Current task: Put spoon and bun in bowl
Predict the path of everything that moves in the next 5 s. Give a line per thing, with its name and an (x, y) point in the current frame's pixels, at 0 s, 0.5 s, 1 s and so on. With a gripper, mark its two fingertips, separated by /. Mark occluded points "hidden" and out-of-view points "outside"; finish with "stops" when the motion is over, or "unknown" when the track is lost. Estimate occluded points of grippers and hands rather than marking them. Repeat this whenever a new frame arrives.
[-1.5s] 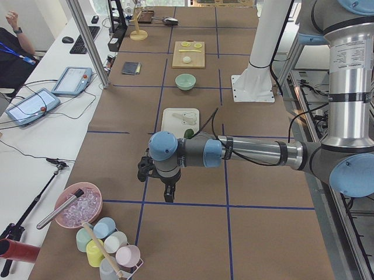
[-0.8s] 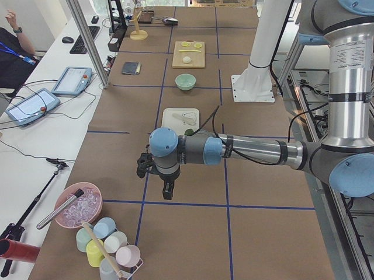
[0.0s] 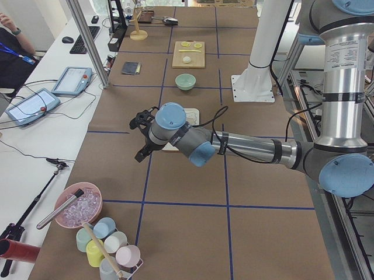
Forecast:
white spoon: (183, 118) (183, 118) (183, 118) (183, 118) (183, 118) (183, 118) (183, 118) (182, 108) (181, 96) (179, 85) (180, 82)
robot's left gripper: (141, 158)/(156, 145) (140, 130)/(154, 119) (158, 122)/(170, 113) (165, 118)/(174, 110) (172, 118)/(180, 110) (174, 120)/(181, 113) (175, 120)/(181, 115) (178, 117)/(178, 116) (176, 108)/(176, 108) (173, 87)/(173, 86) (177, 83)/(177, 83)

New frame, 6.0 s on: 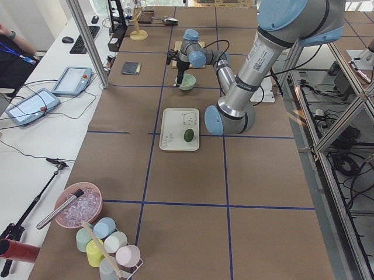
white round bun: hidden (186, 60) (186, 60) (186, 60) (186, 60) (186, 60) (186, 60) (186, 60) (186, 60) (187, 69) (187, 75)
robot's left gripper: (177, 87)/(178, 78) (151, 95)/(160, 88) (128, 135)/(142, 125) (132, 192)/(145, 174) (156, 202)/(164, 181) (157, 201)/(165, 180) stops
robot's right gripper: (184, 3)/outside (180, 2)/outside (180, 3)/outside (182, 12)/(179, 8) (186, 32)/(184, 27) (186, 52)/(184, 47) (187, 60)/(185, 54) (187, 61)/(186, 57) (186, 60)/(186, 60) (187, 68)/(186, 67) (185, 80)/(185, 79)

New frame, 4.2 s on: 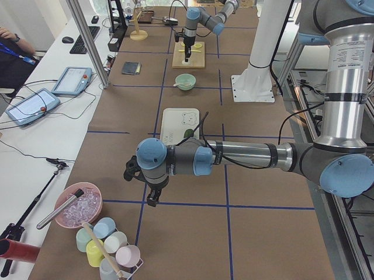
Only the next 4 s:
white round bun: (186, 61) (187, 73) (187, 76) (186, 79) stops
robot's left gripper: (156, 200)/(165, 180) (156, 200)/(165, 179) (156, 199)/(165, 179) (156, 199)/(164, 179) (157, 201)/(165, 180) (157, 205)/(165, 184) (161, 207)/(169, 186) (163, 208)/(171, 187) (164, 208)/(172, 187)
robot's right gripper: (186, 63)/(186, 62) (186, 74)/(186, 74) (185, 81)/(185, 79) (184, 80)/(185, 73) (176, 60)/(175, 53) (173, 33)/(169, 27) (181, 11)/(178, 6) (192, 5)/(191, 0) (196, 4)/outside

